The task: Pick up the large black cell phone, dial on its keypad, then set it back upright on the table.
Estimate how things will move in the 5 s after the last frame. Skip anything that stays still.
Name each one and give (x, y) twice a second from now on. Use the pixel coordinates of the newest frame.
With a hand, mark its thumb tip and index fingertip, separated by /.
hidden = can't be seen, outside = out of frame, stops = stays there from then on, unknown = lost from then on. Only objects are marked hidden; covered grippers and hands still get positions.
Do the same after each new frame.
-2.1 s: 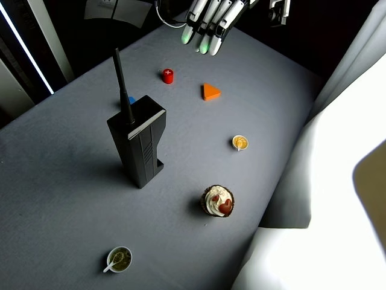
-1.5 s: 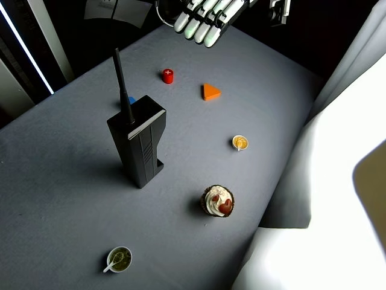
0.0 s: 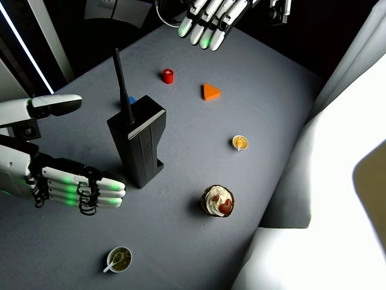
large black cell phone: (138, 135) (138, 135) (138, 135) (138, 135) (138, 135) (138, 130) (139, 121) (144, 94) (150, 78) (157, 69) (163, 62)
left robot hand: (80, 101)/(124, 184) (98, 83)/(147, 170) (109, 91)/(151, 169) (113, 96)/(154, 169) (127, 101)/(165, 166) (133, 101)/(174, 148) (135, 95)/(168, 119) (138, 62)/(174, 80) (144, 43)/(183, 59) (150, 30)/(191, 45) (156, 19)/(198, 32)
right robot hand: (185, 2)/(182, 36) (186, 2)/(182, 37) (186, 2)/(182, 37) (186, 2)/(182, 36) (185, 2)/(181, 35) (185, 2)/(181, 35) (183, 1)/(179, 34) (179, 0)/(173, 29) (179, 1)/(173, 33) (184, 4)/(184, 38) (192, 6)/(196, 43)

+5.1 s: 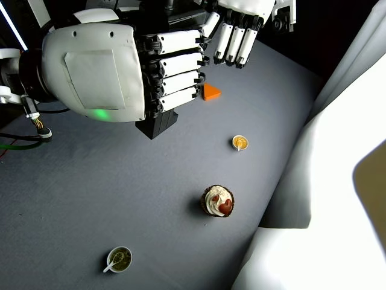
large black cell phone: (165, 61) (163, 60) (164, 58) (165, 57) (165, 59) (164, 74) (155, 101) (145, 111) (138, 112) (139, 120) (143, 126)
left robot hand: (157, 16)/(199, 29) (156, 16)/(201, 28) (157, 14)/(204, 24) (158, 12)/(206, 21) (157, 12)/(209, 24) (154, 27)/(204, 43) (147, 64)/(189, 85) (138, 81)/(177, 101) (131, 85)/(168, 100) (132, 94)/(168, 110) (138, 100)/(173, 115)
right robot hand: (193, 6)/(198, 44) (184, 11)/(188, 52) (180, 14)/(182, 54) (182, 12)/(187, 52) (178, 15)/(179, 55) (182, 6)/(182, 49) (178, 1)/(180, 45) (178, 0)/(186, 41) (176, 1)/(190, 52) (179, 5)/(201, 65) (183, 13)/(206, 73)

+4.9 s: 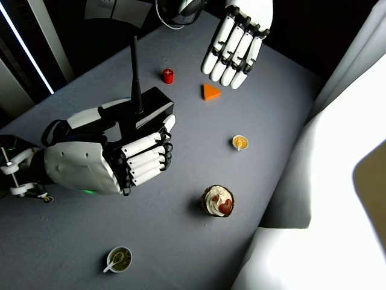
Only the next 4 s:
left robot hand: (139, 100)/(173, 115) (137, 99)/(171, 113) (135, 99)/(169, 111) (133, 98)/(167, 109) (117, 82)/(173, 121) (101, 66)/(180, 132) (81, 71)/(158, 141) (38, 106)/(93, 191) (1, 140)/(31, 246)
right robot hand: (183, 13)/(205, 72) (185, 13)/(208, 75) (187, 13)/(211, 77) (189, 13)/(214, 79) (195, 18)/(221, 82) (202, 22)/(228, 85) (191, 20)/(215, 85) (187, 21)/(213, 85) (188, 22)/(213, 86)

